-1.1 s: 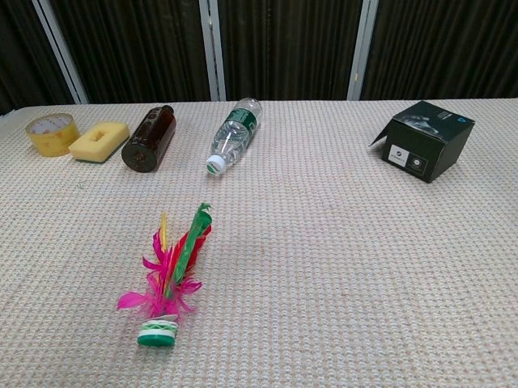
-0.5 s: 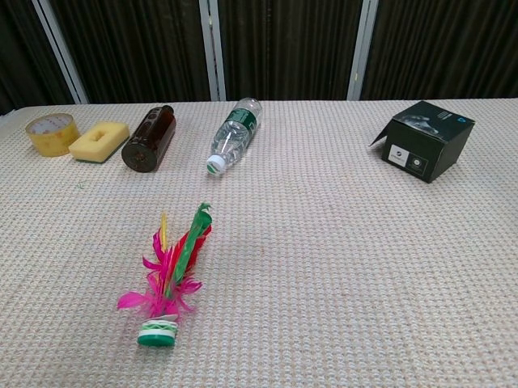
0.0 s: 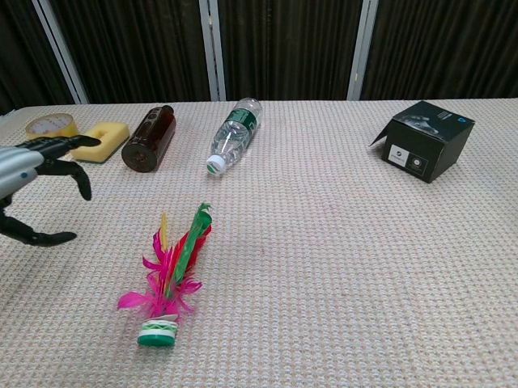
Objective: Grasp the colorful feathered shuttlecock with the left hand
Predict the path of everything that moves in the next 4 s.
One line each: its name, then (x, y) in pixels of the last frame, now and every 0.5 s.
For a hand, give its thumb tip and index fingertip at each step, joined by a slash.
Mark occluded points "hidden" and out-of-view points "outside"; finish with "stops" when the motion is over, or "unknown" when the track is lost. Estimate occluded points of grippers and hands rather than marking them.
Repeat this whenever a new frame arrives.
colorful feathered shuttlecock: (168, 281) (168, 281) (169, 282) (176, 282) (201, 267) (261, 257) (235, 261) (228, 263) (228, 263)
left robot hand: (76, 235)/(88, 200) (145, 250)/(160, 215) (164, 255)/(178, 223) (174, 247)/(179, 234) (190, 220)/(200, 204) (227, 258)/(231, 240) (206, 264)/(238, 239) (175, 279)/(241, 141) outside

